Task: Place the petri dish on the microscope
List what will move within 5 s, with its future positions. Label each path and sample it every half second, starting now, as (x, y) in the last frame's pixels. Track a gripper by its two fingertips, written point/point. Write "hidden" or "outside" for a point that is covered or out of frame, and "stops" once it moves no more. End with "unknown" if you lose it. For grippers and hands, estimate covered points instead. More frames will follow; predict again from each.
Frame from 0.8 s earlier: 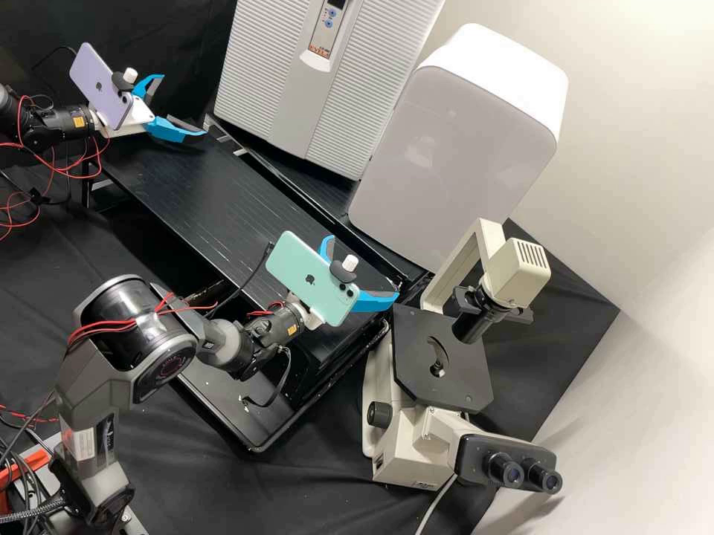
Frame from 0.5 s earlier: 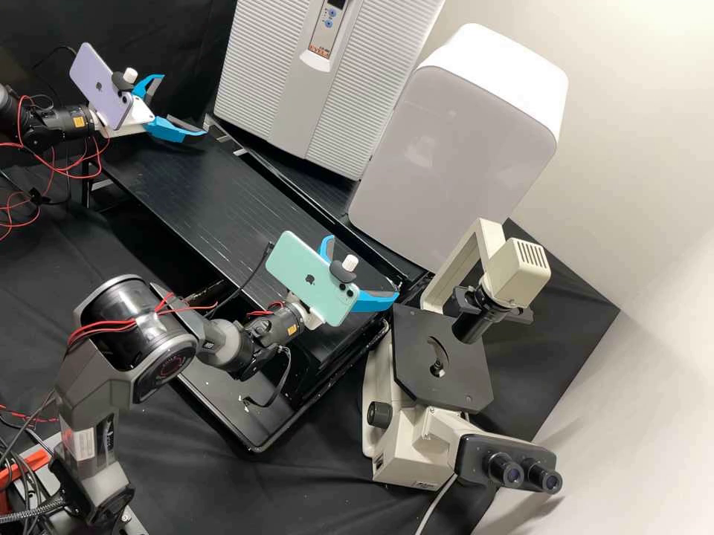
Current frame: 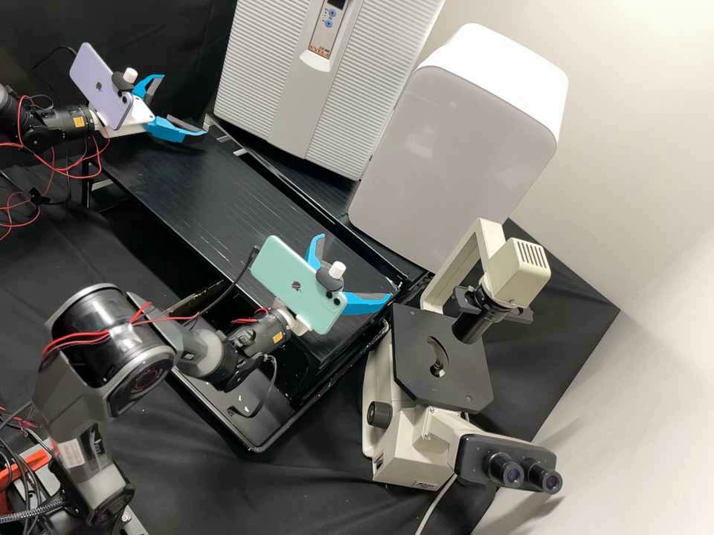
clear petri dish: hidden (317, 282) (317, 282) (317, 282) (317, 282) (317, 282) (316, 283) (316, 284) (336, 289) (378, 323) (408, 357)
right gripper: (324, 234)/(392, 294) (288, 235)/(357, 293) (287, 240)/(357, 295) (287, 245)/(356, 297) (288, 247)/(355, 297) (291, 247)/(353, 293) (294, 250)/(352, 292) (297, 253)/(351, 293) (320, 256)/(372, 302) (367, 288)/(412, 343) (399, 320)/(442, 378)

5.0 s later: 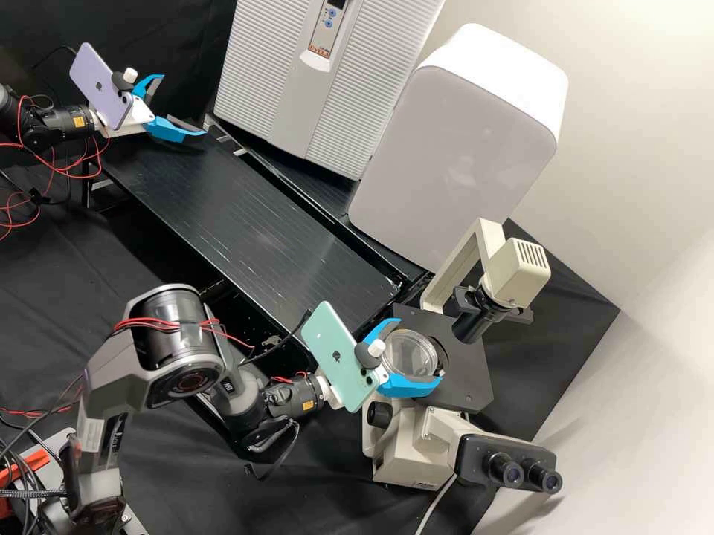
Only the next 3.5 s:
clear petri dish: (408, 357) (423, 349) (430, 360) (435, 368) (436, 363) (436, 358) stops
right gripper: (399, 320)/(442, 378) (415, 313)/(456, 370) (422, 324)/(463, 383) (428, 331)/(469, 392) (429, 327)/(469, 387) (429, 322)/(469, 382) (428, 318)/(469, 379) (423, 314)/(470, 385)

